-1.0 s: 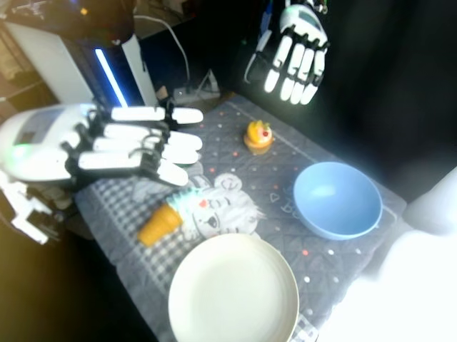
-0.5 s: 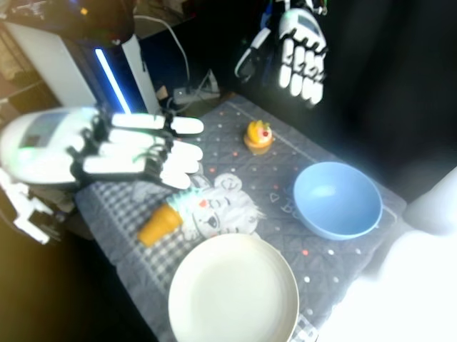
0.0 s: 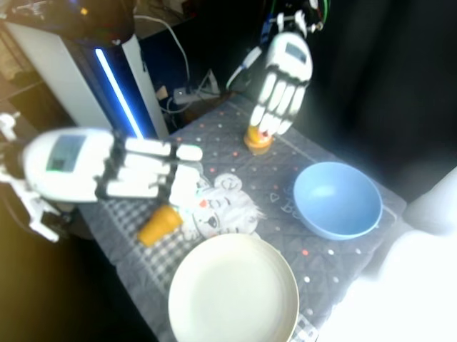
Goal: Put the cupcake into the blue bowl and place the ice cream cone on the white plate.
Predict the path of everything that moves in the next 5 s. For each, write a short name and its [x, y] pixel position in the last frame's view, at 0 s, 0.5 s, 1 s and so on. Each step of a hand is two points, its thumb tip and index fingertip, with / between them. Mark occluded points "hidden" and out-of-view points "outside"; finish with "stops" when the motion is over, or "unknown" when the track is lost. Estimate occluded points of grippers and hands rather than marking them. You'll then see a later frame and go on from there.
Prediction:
left robot hand: [163, 154]/[201, 153] [163, 176]/[204, 184] [164, 187]/[204, 202] [163, 194]/[198, 211] [165, 198]/[193, 214] [168, 202]/[188, 217] [168, 202]/[189, 215] stops
right robot hand: [228, 90]/[253, 125] [222, 98]/[241, 141] [226, 105]/[246, 149] [228, 109]/[247, 150] [239, 115]/[250, 142] [249, 121]/[253, 134] [245, 123]/[249, 135] [228, 114]/[239, 147] [234, 106]/[249, 142] [244, 108]/[258, 135] [253, 112]/[264, 130]

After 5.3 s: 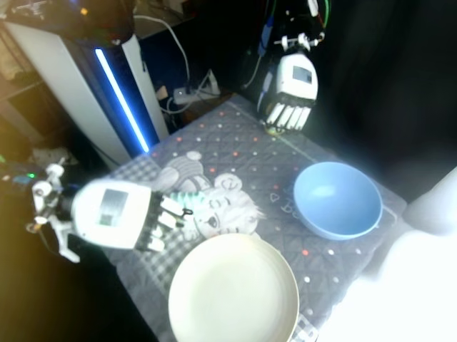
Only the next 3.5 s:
cupcake with fruit topping: [275, 120] [284, 114] [304, 112] [321, 130] [332, 159] [333, 171] [329, 196] [327, 206]
ice cream cone with mint swirl: [171, 208] [178, 201] [182, 217] [195, 240] [216, 257] [221, 260] [216, 266] [218, 272]
left robot hand: [170, 199]/[191, 213] [173, 193]/[193, 203] [172, 206]/[191, 224] [180, 224]/[205, 253] [198, 236]/[231, 273] [202, 239]/[237, 277] [202, 223]/[262, 266] [198, 204]/[274, 242]
right robot hand: [258, 114]/[268, 127] [266, 109]/[280, 122] [280, 107]/[299, 121] [293, 126]/[315, 141] [302, 156]/[327, 172] [303, 166]/[330, 187] [293, 168]/[335, 207] [296, 153]/[362, 193]

